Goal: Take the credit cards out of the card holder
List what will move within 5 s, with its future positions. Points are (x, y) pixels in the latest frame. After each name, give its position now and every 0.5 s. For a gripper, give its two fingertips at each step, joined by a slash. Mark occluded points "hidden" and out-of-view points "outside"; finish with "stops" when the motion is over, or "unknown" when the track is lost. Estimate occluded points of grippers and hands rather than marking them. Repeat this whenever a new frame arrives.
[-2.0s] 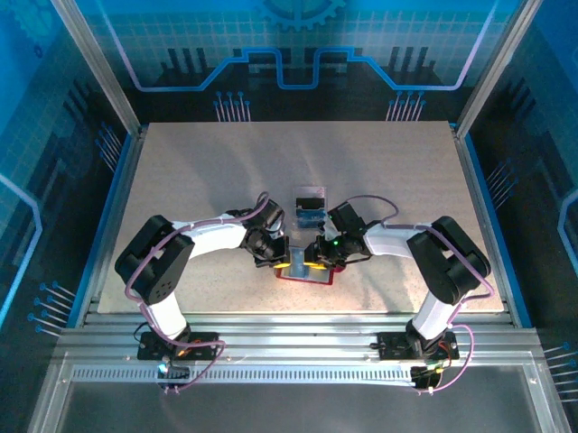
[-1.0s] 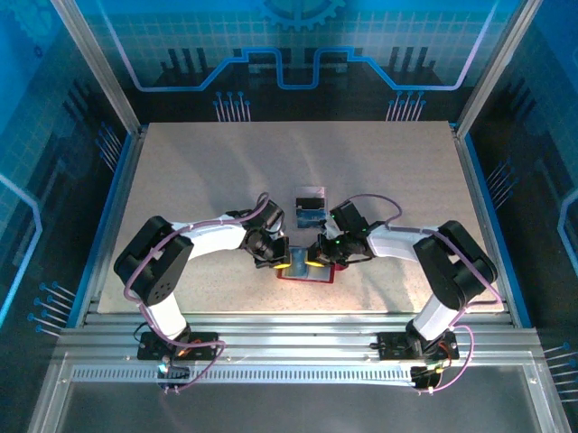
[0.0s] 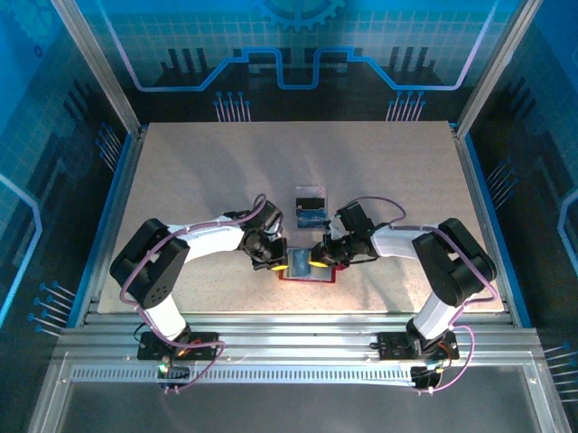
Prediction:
blue credit card: (303, 263) (303, 264) (304, 264) (305, 264) (311, 264) (317, 262) (320, 247) (322, 233) (317, 223) (313, 212) (311, 212)
robot's left gripper: (285, 266)/(285, 266) (289, 264)/(289, 264) (288, 264)/(288, 264) (288, 264)/(288, 264) (288, 264)/(288, 264) (283, 267)/(283, 267) (279, 258)/(286, 257) (263, 252)/(270, 249) (255, 252)/(262, 249) (252, 249)/(259, 246) (251, 249)/(258, 245)
robot's right gripper: (310, 261)/(311, 262) (309, 261)/(310, 262) (309, 262)/(310, 263) (312, 263)/(313, 264) (319, 262)/(320, 262) (323, 262)/(323, 262) (324, 246)/(324, 246) (331, 232)/(331, 232) (325, 213)/(325, 213) (317, 205)/(317, 205) (315, 209)/(315, 209)

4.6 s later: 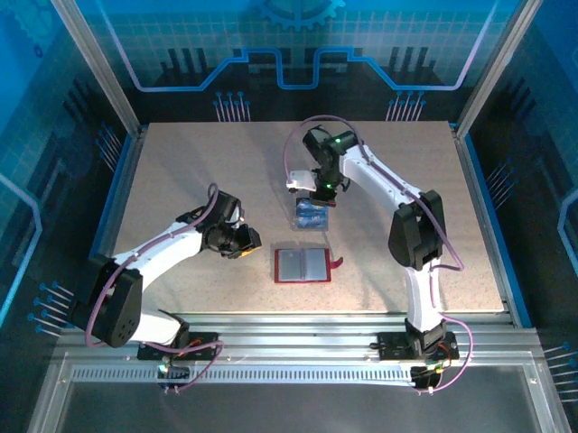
robot's left gripper: (252, 249)/(259, 246) (251, 249)/(258, 245) (252, 249)/(259, 245) (255, 251)/(262, 248) (276, 256)/(277, 256) (278, 260)/(278, 260) (277, 263)/(277, 263) (277, 263)/(277, 263) (279, 258)/(279, 258) (284, 259)/(284, 259) (284, 260)/(289, 258)
robot's right gripper: (316, 204)/(316, 204) (315, 212)/(315, 212) (315, 214)/(315, 211) (315, 209)/(315, 203) (312, 232)/(316, 228) (300, 255)/(303, 256) (289, 263)/(294, 264) (291, 265)/(297, 266) (293, 265)/(299, 266) (298, 265)/(303, 267) (298, 264)/(302, 266)

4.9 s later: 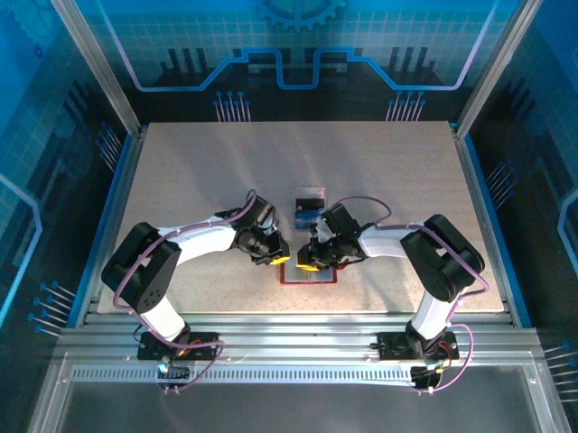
red card holder: (309, 267) (309, 267) (309, 267) (309, 267) (310, 267) (309, 267) (305, 266) (294, 266) stops
robot's left gripper: (284, 259)/(288, 258) (285, 260)/(291, 257) (286, 261)/(295, 256) (289, 260)/(296, 256) (291, 261)/(298, 257) (294, 262)/(295, 261) (294, 259)/(294, 259) (292, 256)/(295, 255) (304, 256)/(313, 253) (308, 264)/(319, 261) (311, 262)/(322, 259)
robot's right gripper: (298, 264)/(302, 266) (299, 264)/(303, 266) (299, 264)/(303, 266) (300, 264)/(303, 266) (301, 263)/(305, 266) (318, 254)/(323, 256) (335, 258)/(342, 260) (325, 261)/(331, 263) (329, 254)/(335, 256) (335, 254)/(341, 256) (335, 254)/(341, 256)

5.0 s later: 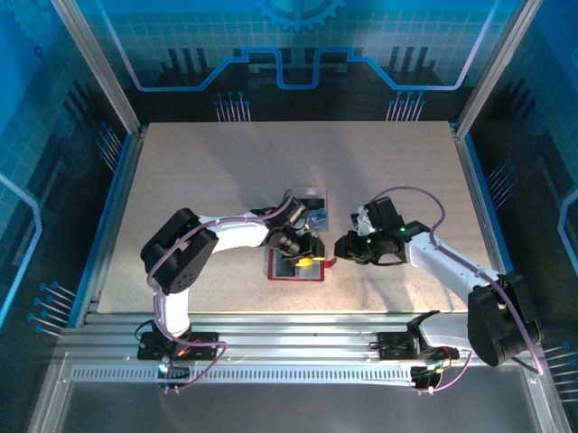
robot's left gripper: (312, 262)/(323, 259) (313, 255)/(324, 252) (287, 252)/(298, 247) (272, 259)/(279, 255) (277, 261)/(278, 260) (276, 264)/(277, 264) stops
robot's right gripper: (335, 254)/(341, 256) (334, 253)/(340, 255) (318, 255)/(324, 258) (294, 257)/(300, 258) (290, 260)/(296, 261) (288, 260)/(294, 261) (288, 262)/(294, 263) (290, 262)/(296, 263) stops

